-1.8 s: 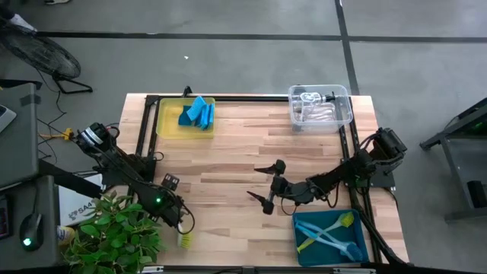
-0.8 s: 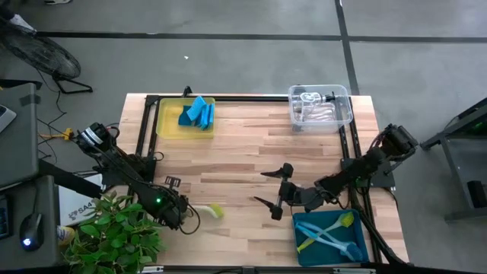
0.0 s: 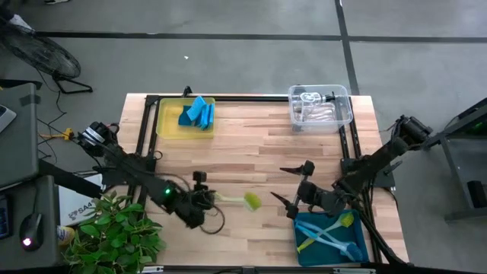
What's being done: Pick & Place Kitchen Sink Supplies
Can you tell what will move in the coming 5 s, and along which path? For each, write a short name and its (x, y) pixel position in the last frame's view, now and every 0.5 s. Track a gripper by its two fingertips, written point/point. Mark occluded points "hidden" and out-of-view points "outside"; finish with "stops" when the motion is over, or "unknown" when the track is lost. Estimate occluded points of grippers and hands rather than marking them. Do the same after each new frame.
yellow and white dish brush: (230, 200) (250, 182) (253, 179) (254, 180) (255, 180) (256, 181) (256, 183) (256, 183) (276, 181) (297, 189) (317, 212)
robot's left gripper: (215, 192)/(215, 195) (238, 182)/(239, 186) (244, 176)/(244, 180) (247, 173)/(248, 177) (248, 178)/(248, 182) (248, 179)/(248, 183) (248, 179)/(248, 183) (248, 179)/(248, 188) (244, 171)/(246, 187) stops
robot's right gripper: (270, 192)/(279, 170) (280, 184)/(290, 162) (266, 194)/(275, 173) (254, 197)/(260, 173) (253, 196)/(255, 173) (253, 192)/(254, 178) (253, 185)/(254, 182) (253, 184)/(254, 181) (264, 174)/(265, 172) (291, 187)/(291, 185) (315, 210)/(315, 208)

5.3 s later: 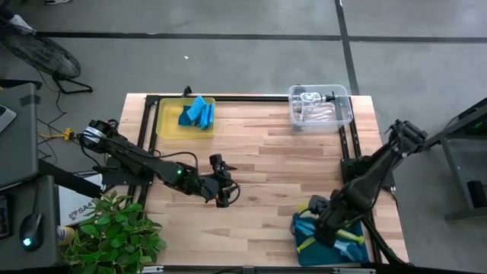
robot's left gripper: (237, 169)/(240, 185) (234, 166)/(237, 181) (230, 170)/(232, 185) (219, 173)/(222, 189) (215, 174)/(216, 189) (203, 164)/(203, 180) (209, 156)/(208, 167) (209, 150)/(209, 161) (208, 144)/(207, 154) (205, 142)/(204, 151) (202, 131)/(202, 141)
robot's right gripper: (326, 225)/(326, 223) (323, 231)/(323, 229) (325, 231)/(326, 230) (324, 233)/(326, 228) (318, 233)/(321, 226) (313, 211)/(314, 201) (309, 193)/(310, 185) (303, 175)/(302, 168) (298, 170)/(297, 163) (302, 162)/(302, 155) (307, 157)/(307, 150)

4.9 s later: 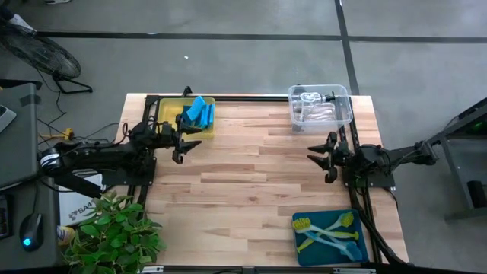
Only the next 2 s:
robot's left gripper: (202, 132)/(202, 142) (198, 130)/(198, 141) (185, 137)/(181, 148) (177, 136)/(173, 147) (183, 139)/(179, 148)

